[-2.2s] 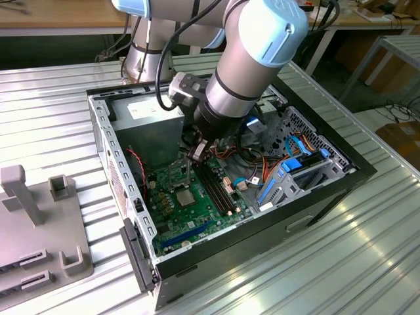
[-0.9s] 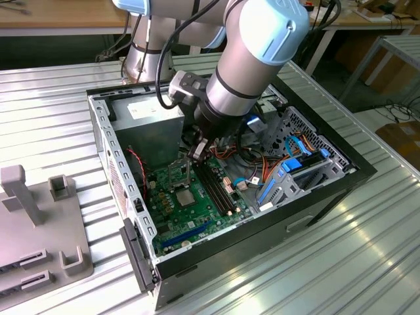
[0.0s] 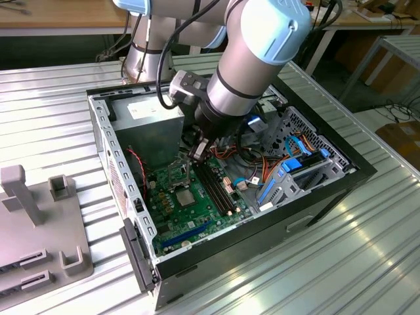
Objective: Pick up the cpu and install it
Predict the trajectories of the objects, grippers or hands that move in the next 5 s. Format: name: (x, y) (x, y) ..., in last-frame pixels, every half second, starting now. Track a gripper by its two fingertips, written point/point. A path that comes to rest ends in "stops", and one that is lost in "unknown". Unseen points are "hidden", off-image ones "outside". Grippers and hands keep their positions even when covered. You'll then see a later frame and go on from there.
metal CPU socket retention bracket: (179, 174) (179, 174) (180, 175) (180, 175) (180, 175) (180, 176) (180, 176) (180, 177) (181, 180) (183, 192) (184, 197)
gripper: (193, 157)/(193, 157) (194, 157)/(194, 158) (194, 159)/(194, 159) (195, 160)/(195, 160) (196, 161)/(196, 162) (196, 163)/(196, 163) (197, 164)/(197, 165) (198, 166)/(198, 166) (198, 167)/(198, 167) stops

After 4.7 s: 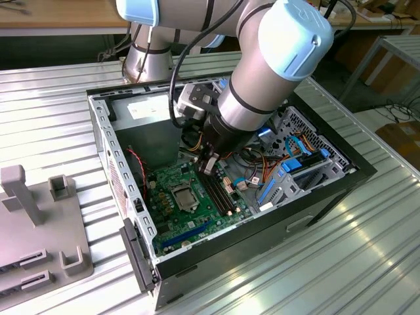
gripper: (199, 169)/(199, 169) (200, 169)/(199, 169) (199, 169)/(199, 169) (199, 169)/(199, 169) (203, 168)/(203, 168) (203, 168)/(203, 168) (203, 168)/(203, 168) (202, 163)/(202, 164) (199, 159)/(199, 159) (198, 157)/(198, 157) (196, 156)/(196, 156)

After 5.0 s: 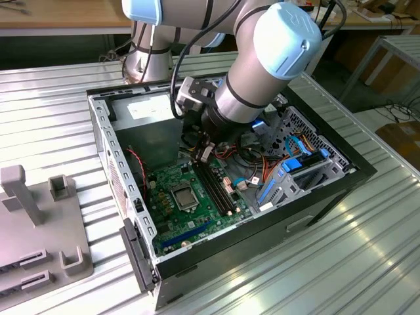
gripper: (196, 156)/(196, 156) (193, 157)/(193, 157) (192, 158)/(192, 158) (192, 159)/(192, 160) (193, 161)/(193, 162) (194, 163)/(194, 164) (195, 165)/(195, 165) (195, 165)/(195, 165) stops

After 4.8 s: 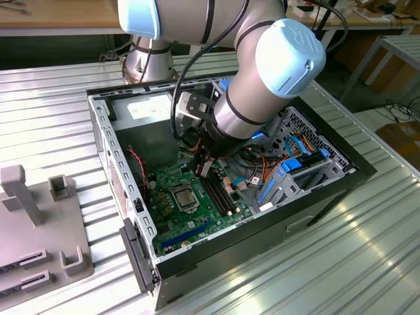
gripper: (194, 167)/(194, 168) (192, 169)/(192, 169) (195, 169)/(195, 170) (196, 171)/(196, 171) (197, 173)/(197, 173) (199, 174)/(199, 174) (199, 174)/(199, 175) (198, 175)/(198, 175) stops

